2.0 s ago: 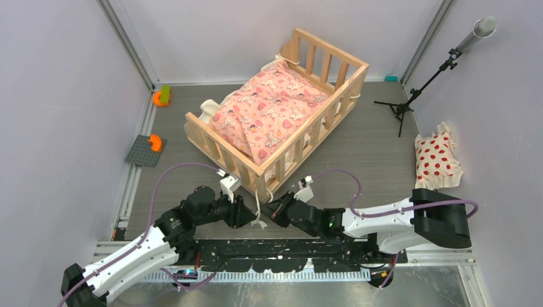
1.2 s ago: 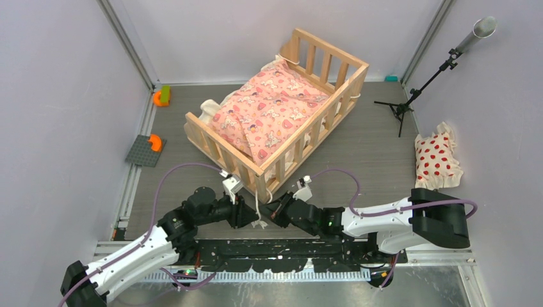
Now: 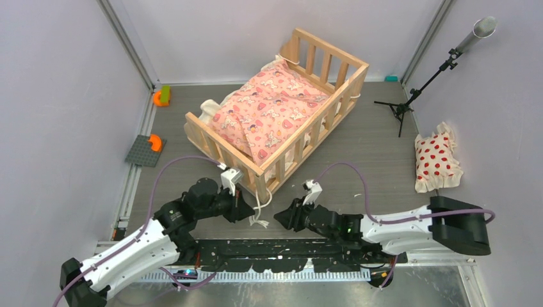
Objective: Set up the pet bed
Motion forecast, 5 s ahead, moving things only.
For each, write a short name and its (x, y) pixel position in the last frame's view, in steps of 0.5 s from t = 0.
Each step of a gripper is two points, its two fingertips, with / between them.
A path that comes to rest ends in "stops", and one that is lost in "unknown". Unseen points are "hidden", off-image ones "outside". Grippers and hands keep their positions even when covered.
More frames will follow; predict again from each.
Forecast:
robot's right gripper: (275, 216)/(280, 214) (254, 228)/(259, 223) (250, 221)/(255, 216) (260, 220)/(265, 215) (261, 213)/(265, 210) (262, 205)/(266, 207) (257, 209)/(262, 213) (254, 206)/(256, 208) (254, 206)/(254, 206) (254, 205)/(254, 205) (256, 204)/(259, 207)

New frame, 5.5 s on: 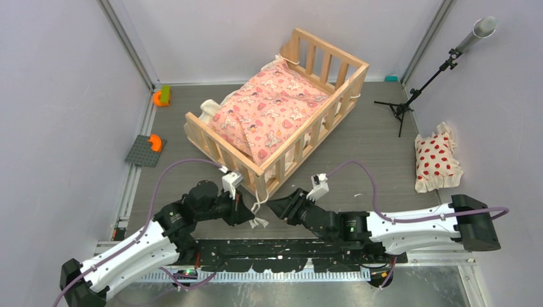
robot's right gripper: (269, 202)/(274, 203) (273, 199)/(279, 201) (263, 200)/(267, 201) (267, 199)/(268, 199) (267, 201)/(268, 201) (265, 200)/(268, 200) (263, 201)/(268, 200) (264, 198)/(267, 198) (263, 198)/(264, 198) (265, 202)/(265, 202) (268, 211)/(268, 211)

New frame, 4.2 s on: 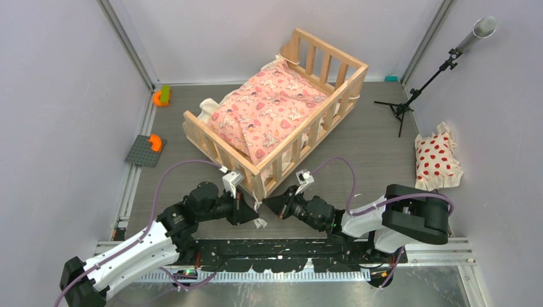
robot's left gripper: (258, 214)/(258, 215) (259, 212)/(259, 212) (261, 206)/(261, 206) (262, 204)/(262, 204) (261, 200)/(262, 200) stops
robot's right gripper: (264, 198)/(264, 198) (265, 209)/(265, 209) (269, 214)/(269, 214) (269, 215)/(269, 215) (268, 215)/(268, 215) (264, 221)/(264, 221) (273, 213)/(279, 210) (273, 196)/(280, 193) (268, 193)/(276, 190) (265, 190)/(273, 187) (262, 186)/(268, 184)

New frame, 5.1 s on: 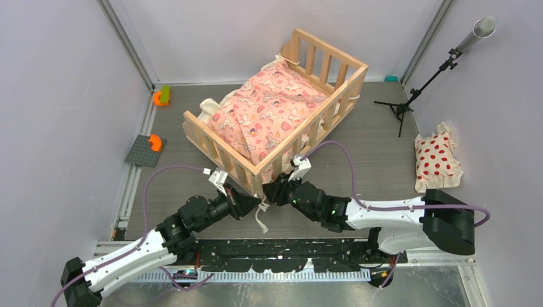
robot's right gripper: (261, 186)/(268, 184) (264, 187)/(264, 187) (267, 191)/(267, 190) (268, 195)/(269, 195) (270, 198)/(270, 198) (267, 201)/(268, 201) (266, 201)/(266, 201) (267, 204)/(269, 204) (278, 211)/(282, 210) (271, 207)/(275, 203) (266, 200)/(271, 197)

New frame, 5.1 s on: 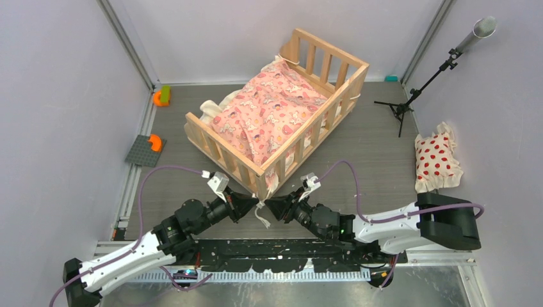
robot's right gripper: (266, 200)/(270, 198) (264, 199)/(269, 197) (262, 198)/(267, 196) (265, 198)/(265, 198) (269, 207)/(269, 207) (269, 209)/(269, 209) (266, 208)/(266, 208) (267, 205)/(267, 205) stops

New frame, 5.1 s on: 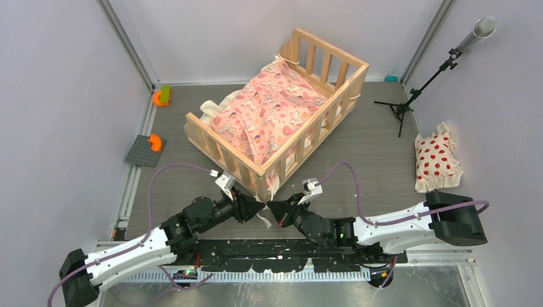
robot's right gripper: (269, 202)/(269, 202) (271, 201)/(271, 201) (270, 200)/(271, 200) (266, 202)/(266, 202) (265, 202)/(266, 202) (277, 203)/(282, 199) (283, 212)/(290, 201) (271, 213)/(277, 201) (267, 212)/(271, 201) (267, 210)/(267, 209) (268, 209)/(268, 209)

